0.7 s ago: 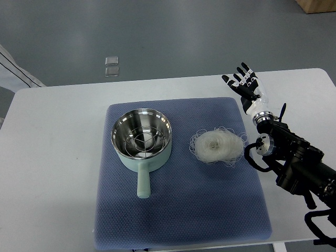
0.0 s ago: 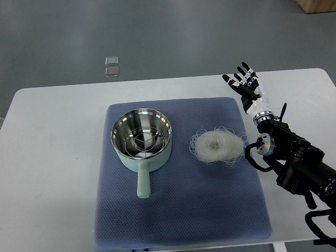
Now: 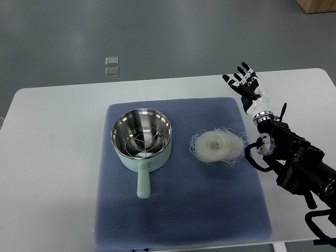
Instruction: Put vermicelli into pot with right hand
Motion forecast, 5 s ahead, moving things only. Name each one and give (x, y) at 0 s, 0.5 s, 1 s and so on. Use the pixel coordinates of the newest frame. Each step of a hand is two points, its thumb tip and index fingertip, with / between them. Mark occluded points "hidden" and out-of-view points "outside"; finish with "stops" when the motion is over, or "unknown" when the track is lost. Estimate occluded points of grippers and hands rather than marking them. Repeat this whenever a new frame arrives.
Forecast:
white vermicelli bundle: (218, 146) (218, 146) (218, 146) (218, 146) (218, 146) (218, 146) (218, 147) (217, 148) (218, 149) (219, 148) (219, 128)
black and white robot hand: (223, 76)/(243, 63) (223, 74)/(243, 61) (225, 66)/(245, 50) (219, 75)/(225, 46) (218, 108)/(198, 72) (228, 139)/(192, 116) (231, 150)/(195, 129) (230, 156)/(194, 134) (228, 158)/(198, 143) (226, 153)/(203, 144) (223, 129)/(204, 120)

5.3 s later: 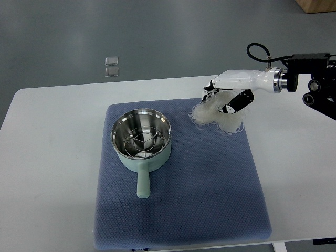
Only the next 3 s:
white vermicelli bundle: (218, 112) (183, 93) (154, 119) (152, 132) stops
black and white robot hand: (221, 110)/(203, 100) (187, 89)/(167, 78) (155, 114)/(135, 103) (148, 116)/(124, 98) (142, 92)/(109, 52) (186, 48)/(194, 10) (218, 66)/(234, 52)

